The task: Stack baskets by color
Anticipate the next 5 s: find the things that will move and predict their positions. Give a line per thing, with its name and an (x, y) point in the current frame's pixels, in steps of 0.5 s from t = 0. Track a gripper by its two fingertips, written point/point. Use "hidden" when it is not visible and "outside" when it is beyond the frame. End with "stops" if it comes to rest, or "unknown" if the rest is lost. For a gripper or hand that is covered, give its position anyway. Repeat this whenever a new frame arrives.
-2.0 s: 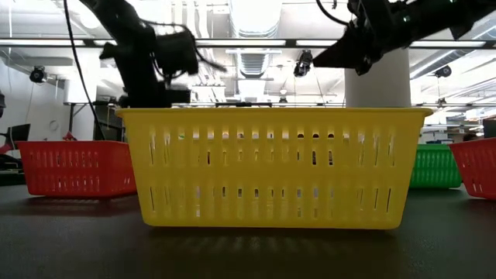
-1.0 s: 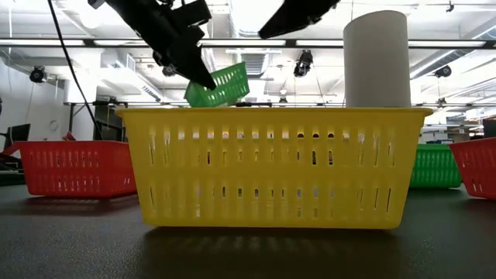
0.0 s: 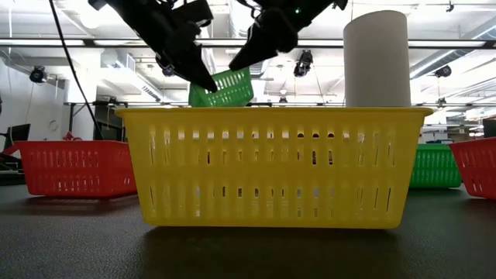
green plastic basket: (222, 90) (224, 89) (227, 89) (230, 88) (243, 95) (295, 82) (344, 72) (385, 81) (405, 108) (408, 134) (411, 160)
left gripper: (215, 92)/(217, 88) (216, 90)/(218, 86) (219, 87)/(221, 83) (222, 82)/(225, 78) (221, 66)/(224, 62) (219, 27)/(220, 19) (221, 14)/(220, 5) (222, 10)/(221, 2) (222, 9)/(221, 1) (222, 9)/(221, 1) (225, 14)/(224, 5)
right gripper: (233, 71)/(229, 66) (238, 74)/(235, 69) (240, 76)/(238, 72) (240, 79)/(238, 74) (256, 85)/(253, 81) (312, 64)/(309, 59) (365, 47)/(362, 42) (404, 54)/(401, 49) (416, 83)/(413, 79) (421, 94)/(415, 90) (401, 74)/(396, 63)

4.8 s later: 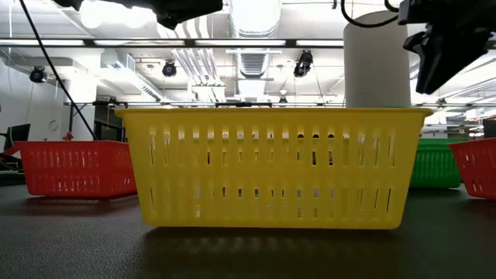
left gripper: (222, 9)/(221, 1) (228, 22)/(228, 12) (233, 53)/(236, 43) (230, 73)/(235, 62) (204, 91)/(212, 79) (161, 113)/(175, 105) (142, 131)/(164, 127) (133, 140)/(156, 136) (126, 149)/(152, 144) (126, 159)/(150, 153) (130, 167)/(150, 163)
right gripper: (429, 94)/(419, 92) (360, 44)/(361, 19) (339, 41)/(330, 32) (327, 51)/(324, 45) (327, 57)/(325, 52) (328, 63)/(326, 58) (329, 67)/(327, 62) (332, 72)/(329, 67) (333, 76)/(331, 70) (334, 78)/(332, 73) (336, 81)/(333, 75)

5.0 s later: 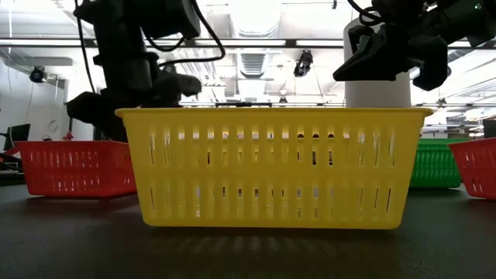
red plastic basket: (84, 169) (88, 168) (92, 141) (47, 73) (19, 33) hidden hidden hidden hidden hidden hidden
left gripper: (130, 167)/(150, 163) (136, 169)/(143, 167) (137, 133)/(143, 132) (68, 54)/(74, 52) (27, 6)/(33, 4) outside outside outside outside outside (130, 67)/(137, 53)
right gripper: (336, 81)/(333, 75) (336, 81)/(333, 76) (337, 84)/(335, 78) (339, 88)/(336, 82) (340, 91)/(337, 85) (341, 93)/(338, 87) (342, 96)/(339, 89) (343, 96)/(339, 90) (343, 96)/(339, 90) (343, 96)/(339, 90) (338, 82)/(335, 76)

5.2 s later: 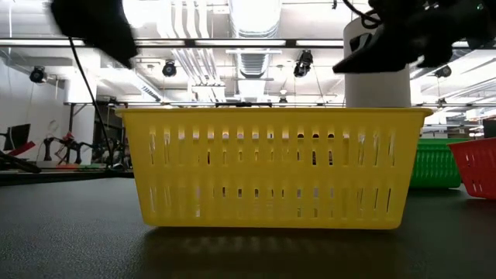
yellow plastic basket: (273, 167) (273, 167) (273, 167) (273, 167) (273, 167) (273, 167) (263, 165) (251, 116) (241, 99) (239, 114) (246, 122)
left gripper: (130, 67)/(137, 53) (175, 48)/(181, 38) (200, 33)/(204, 26) (195, 19)/(198, 12) (192, 9)/(194, 2) (192, 11)/(194, 3) (191, 16)/(193, 9) outside outside outside outside
right gripper: (335, 73)/(332, 67) (341, 40)/(336, 34) (344, 20)/(338, 13) outside (308, 46)/(297, 37) (262, 123)/(251, 112) (247, 158)/(236, 146) (238, 101)/(230, 92) (229, 85)/(224, 79) (229, 106)/(226, 101) (236, 118)/(233, 114)

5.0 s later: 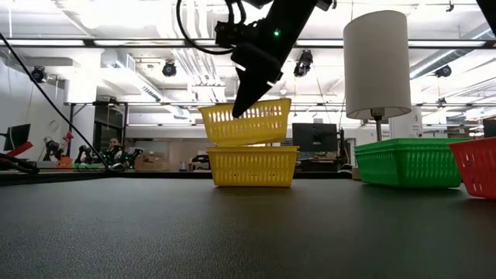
yellow plastic basket: (246, 122) (249, 128) (252, 136) (253, 153) (253, 161) stops
left gripper: outside outside outside outside outside (207, 2)/(205, 0) (202, 20)/(200, 1) (205, 19)/(202, 1) (208, 11)/(205, 0) (209, 12)/(208, 1) (212, 10)/(214, 2)
right gripper: (236, 118)/(233, 114) (239, 123)/(235, 119) (242, 131)/(238, 127) (245, 119)/(241, 114) (277, 73)/(274, 68) (388, 44)/(361, 31) outside outside outside outside (494, 128)/(494, 120)

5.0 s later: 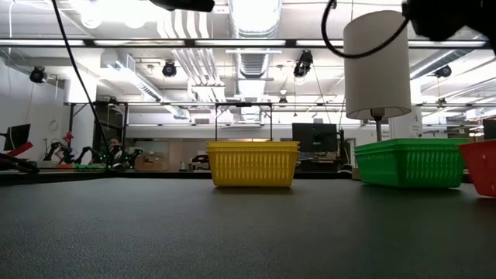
red plastic basket: (494, 168) (494, 168) (494, 168) (467, 159) (372, 142) (293, 133) (288, 138) (290, 137) (292, 136) (292, 136) (287, 141)
left gripper: (212, 10)/(214, 2) (213, 9)/(215, 2) (215, 10)/(218, 3) (216, 9)/(218, 2) (222, 3)/(222, 1) (267, 52)/(274, 27) (237, 84)/(245, 77) (226, 81)/(232, 73) (215, 78)/(219, 70) (209, 80)/(212, 71) (220, 99)/(224, 91)
right gripper: (494, 128)/(494, 120) (494, 116)/(494, 109) (494, 144)/(494, 139) (494, 138)/(494, 133) (417, 125)/(413, 120) (333, 126)/(328, 121) (332, 130)/(326, 126) (334, 129)/(327, 124) (335, 128)/(329, 123) (334, 127)/(328, 123) (327, 128)/(321, 123)

